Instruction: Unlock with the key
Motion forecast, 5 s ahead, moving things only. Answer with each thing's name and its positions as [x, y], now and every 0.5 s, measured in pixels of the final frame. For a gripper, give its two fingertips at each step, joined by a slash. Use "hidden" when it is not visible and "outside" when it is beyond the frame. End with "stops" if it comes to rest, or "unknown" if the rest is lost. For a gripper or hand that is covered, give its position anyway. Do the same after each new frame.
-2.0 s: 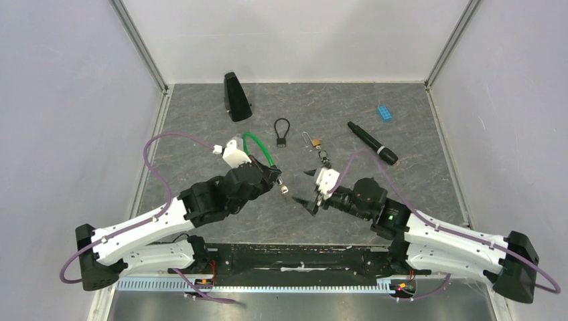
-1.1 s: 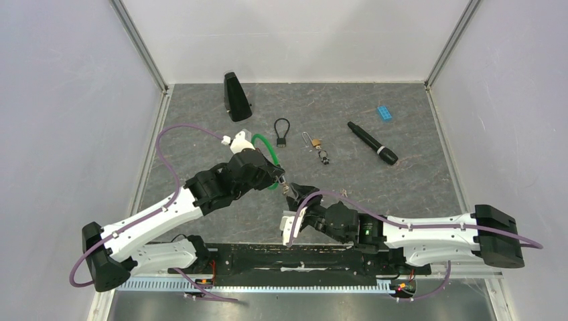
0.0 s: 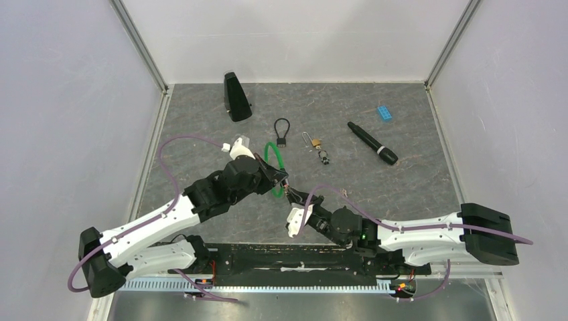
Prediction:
green cable lock: [274, 168] [274, 168] [273, 166] [277, 164] [281, 163] [283, 163] [284, 164] [291, 168] [299, 173] stops
robot's left gripper: [284, 174]/[285, 174] [282, 172]/[282, 172] [278, 171]/[279, 170] [283, 170]/[283, 170] [287, 170]/[287, 170] [286, 168]/[286, 168] [284, 168]/[284, 167] [268, 154]/[276, 146] [276, 174]/[295, 165] [281, 189]/[298, 183] [281, 190]/[290, 187]
robot's right gripper: [287, 191]/[288, 188] [283, 199]/[295, 183] [296, 196]/[313, 177] [284, 194]/[296, 176] [281, 183]/[284, 177] [283, 181]/[284, 180] [283, 182]/[284, 180] [292, 191]/[292, 190] [294, 192]/[295, 191] [292, 194]/[292, 193] [291, 198]/[292, 196]

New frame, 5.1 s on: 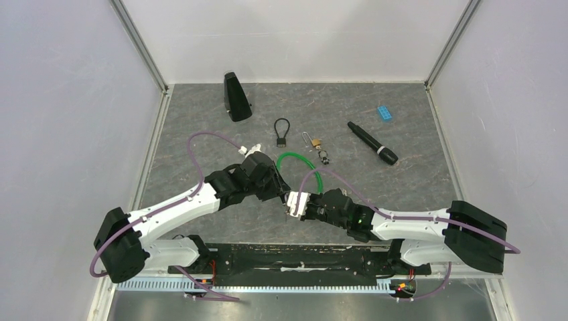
green cable lock: [299, 176] [295, 175] [290, 174] [281, 172] [256, 164] [233, 155] [221, 152] [224, 160] stops
robot's left gripper: [281, 192]/[289, 188] [286, 191]/[289, 190] [272, 186]/[276, 184] [256, 185]/[259, 183] [240, 179]/[243, 177] [201, 159]/[205, 156] [192, 161]/[200, 154] [180, 169]/[199, 155] [195, 161]/[219, 152] stops
robot's right gripper: [292, 198]/[292, 196] [292, 196]/[292, 195] [297, 191]/[297, 190] [297, 193]/[298, 190] [296, 203]/[307, 178] [302, 195]/[320, 173] [322, 180]/[347, 170] [331, 181]/[356, 175] [313, 170]/[337, 162] [286, 149]/[304, 143] [278, 144]/[291, 139]

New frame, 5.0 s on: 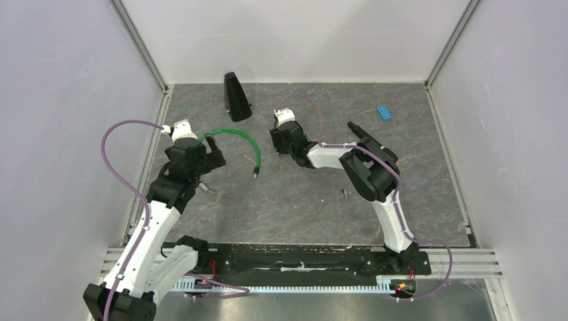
black padlock with cable loop: [281, 132] [289, 144] [288, 188] stops
small silver keys: [344, 193] [344, 193] hidden hidden hidden [344, 193] hidden hidden hidden [313, 178] [314, 177]
robot's left gripper: [194, 161]/[218, 152] [194, 161]/[218, 152] [194, 161]/[218, 152] [194, 162]/[219, 153] [195, 163]/[220, 154] [196, 163]/[220, 154] [199, 163]/[223, 155] [238, 167]/[260, 165] [281, 181]/[298, 186] [298, 176]/[308, 180] [307, 178]/[313, 180]
robot's right gripper: [278, 143]/[290, 138] [292, 158]/[299, 155] [295, 201]/[301, 196] [289, 205]/[307, 193] [327, 188]/[344, 183] [342, 189]/[350, 187] [341, 189]/[341, 189] [326, 180]/[326, 179] [315, 179]/[315, 179] stops

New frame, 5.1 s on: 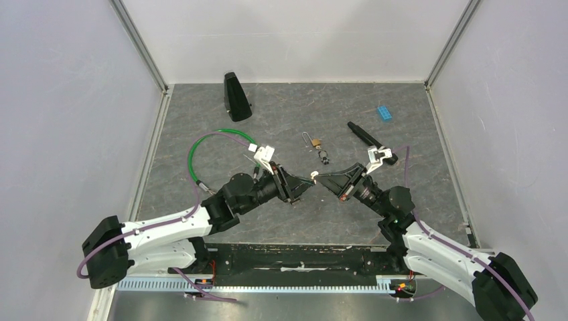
small silver keys: [314, 176] [310, 175] [295, 171] hidden [294, 204] stops
robot's left gripper: [309, 179]/[314, 181] [313, 181]/[313, 181] [288, 173]/[288, 173] [279, 197]/[279, 197] [289, 206]/[289, 206] [290, 208]/[290, 208] [289, 207]/[289, 207] [289, 206]/[289, 206] [288, 207]/[288, 207] stops
robot's right gripper: [315, 176]/[315, 175] [316, 177]/[316, 176] [319, 176]/[331, 167] [309, 194]/[315, 174] [296, 207]/[295, 193] [293, 206]/[292, 201] [293, 205]/[293, 204] [295, 208]/[294, 201] [296, 213]/[296, 198] [292, 208]/[292, 202] [292, 210]/[292, 207]

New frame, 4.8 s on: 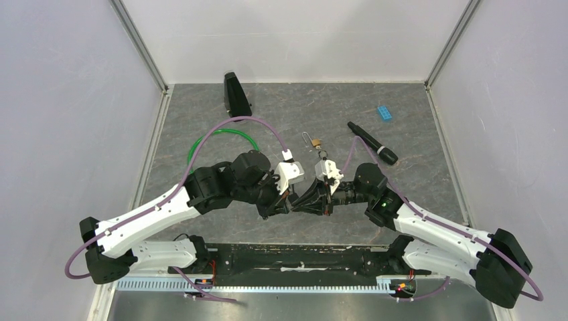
black padlock with cable loop: [288, 188] [288, 188] [288, 188] [288, 188] [288, 188] [288, 188] [287, 187] [287, 181] [287, 175] stops
small silver keys: [291, 207] [291, 208] [292, 208] [302, 196] [321, 180] [329, 179] [329, 182] [323, 187] [317, 193] [312, 196] [306, 197]
robot's left gripper: [288, 210]/[288, 210] [289, 211]/[289, 211] [288, 209]/[288, 209] [271, 178]/[286, 190] [274, 187]/[296, 190] [277, 195]/[301, 195] [282, 199]/[301, 195] [289, 200]/[296, 198] [289, 191]/[297, 187] [288, 182]/[295, 177] [287, 182]/[295, 176]
robot's right gripper: [292, 208]/[292, 205] [293, 210]/[292, 209] [292, 208]/[292, 207] [304, 192]/[304, 192] [325, 182]/[326, 182] [331, 183]/[331, 183] [331, 183]/[332, 183] [331, 183]/[331, 183] [322, 190]/[322, 189] [309, 200]/[309, 199] [306, 198]/[306, 198]

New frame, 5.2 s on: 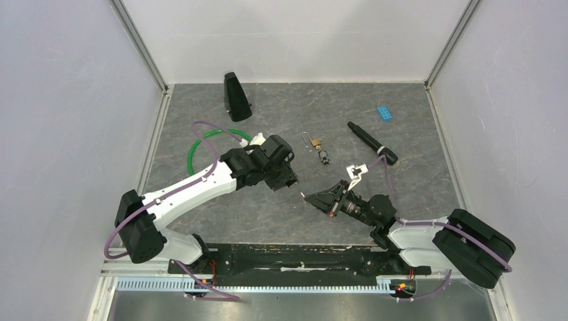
black padlock with cable loop: [284, 171] [285, 172] [285, 172] [285, 171] [285, 170] [287, 163] [290, 161] [290, 162] [288, 165] [286, 168] [284, 169]

